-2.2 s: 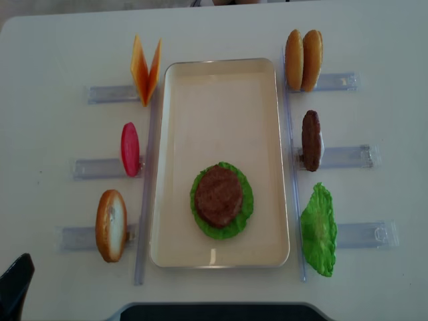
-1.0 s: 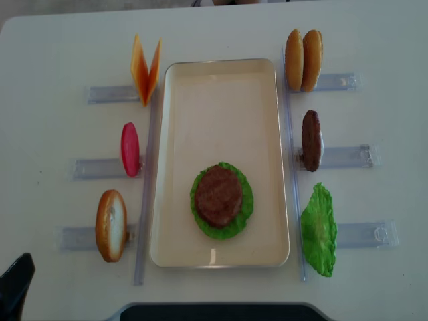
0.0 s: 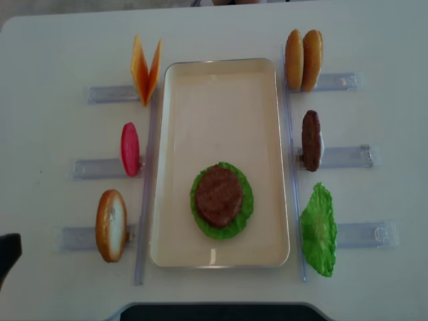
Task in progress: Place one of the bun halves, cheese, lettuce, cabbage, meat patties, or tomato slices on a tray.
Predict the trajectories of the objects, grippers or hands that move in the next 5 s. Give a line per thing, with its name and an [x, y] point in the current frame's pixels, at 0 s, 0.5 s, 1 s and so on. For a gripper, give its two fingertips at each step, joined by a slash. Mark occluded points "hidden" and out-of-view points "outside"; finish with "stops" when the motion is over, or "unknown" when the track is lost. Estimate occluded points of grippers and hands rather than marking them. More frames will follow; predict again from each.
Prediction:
black gripper: [15, 235]/[20, 236] [24, 200]/[28, 202] [32, 146]/[36, 147] [39, 94]/[44, 93] [39, 74]/[60, 70] [39, 54]/[75, 47] [65, 48]/[103, 41] [107, 52]/[145, 44] [120, 54]/[158, 45] [129, 55]/[167, 46] [141, 50]/[176, 41]

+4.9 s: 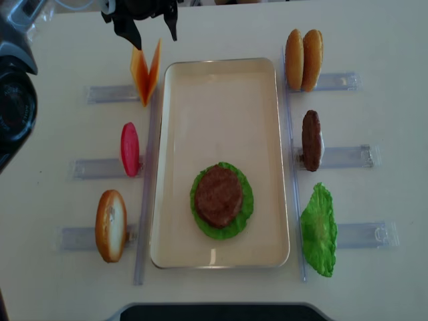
orange cheese slice: [153, 72] [153, 72] [153, 72] [153, 72] [153, 72] [153, 72] [153, 72] [153, 74] [152, 72] [148, 50] [143, 17]
black gripper: [140, 49]/[176, 41] [144, 58]/[179, 49] [145, 65]/[179, 57] [145, 69]/[179, 62] [144, 72]/[178, 67] [145, 72]/[174, 67] [149, 71]/[171, 67] [153, 70]/[165, 68] [154, 64]/[160, 63] outside outside

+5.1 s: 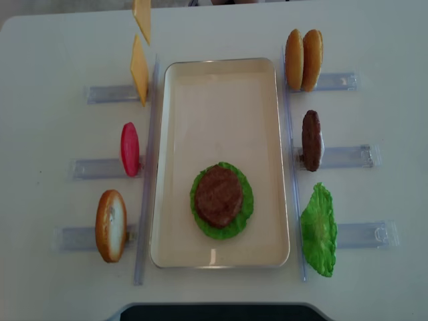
orange cheese slice: [142, 12] [115, 68] [87, 126] [73, 170] [99, 178] [130, 169] [139, 169] [169, 173] [190, 180] [197, 186] [203, 187]
black gripper: outside outside [77, 123]/[85, 121] [62, 169]/[70, 165] [87, 177]/[94, 172] [113, 167]/[119, 161] [122, 167]/[126, 162] [152, 170]/[156, 166] [175, 177]/[179, 172] [183, 183]/[188, 179] [190, 184]/[194, 179]

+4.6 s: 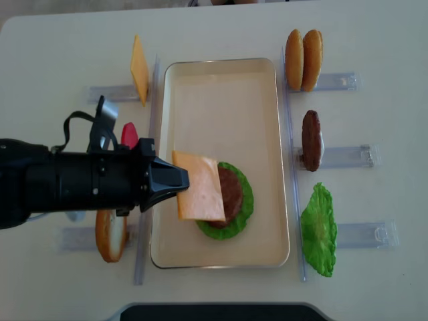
orange cheese slice: [199, 187] [204, 187] [214, 189] [217, 189] [219, 188] [220, 187] [222, 184] [220, 193] [218, 198] [218, 199] [217, 202]
black gripper: [185, 184]/[189, 179] [191, 184]/[195, 179] [202, 187]/[206, 183] [205, 187]/[209, 182] [207, 186]/[211, 181] [208, 185]/[212, 180] [210, 182]/[214, 177] [207, 192]/[211, 187] [204, 198]/[211, 190] [202, 201]/[212, 188] [199, 209]/[211, 193]

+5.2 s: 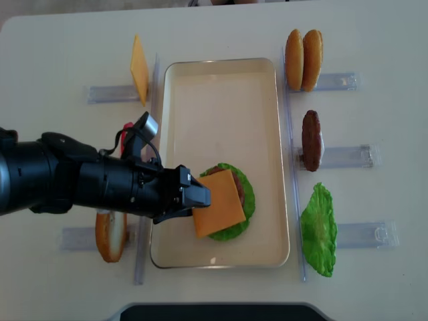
black gripper: [197, 213]/[211, 197] [192, 204]/[206, 189] [184, 175]/[198, 162] [177, 147]/[190, 136] [164, 121]/[180, 112] [135, 106]/[161, 99] [106, 90]/[142, 85] [63, 79]/[95, 75] [0, 74]/[13, 70] [0, 79]/[4, 73] outside

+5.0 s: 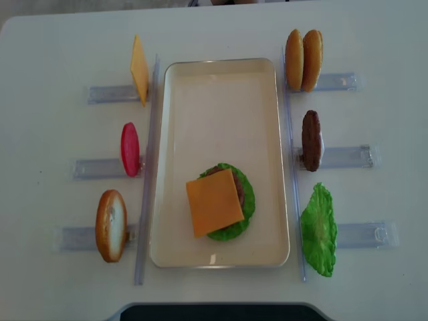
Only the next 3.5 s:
black gripper: outside outside outside [8, 257]/[14, 257] [16, 256]/[21, 256] [23, 255]/[28, 255] stops

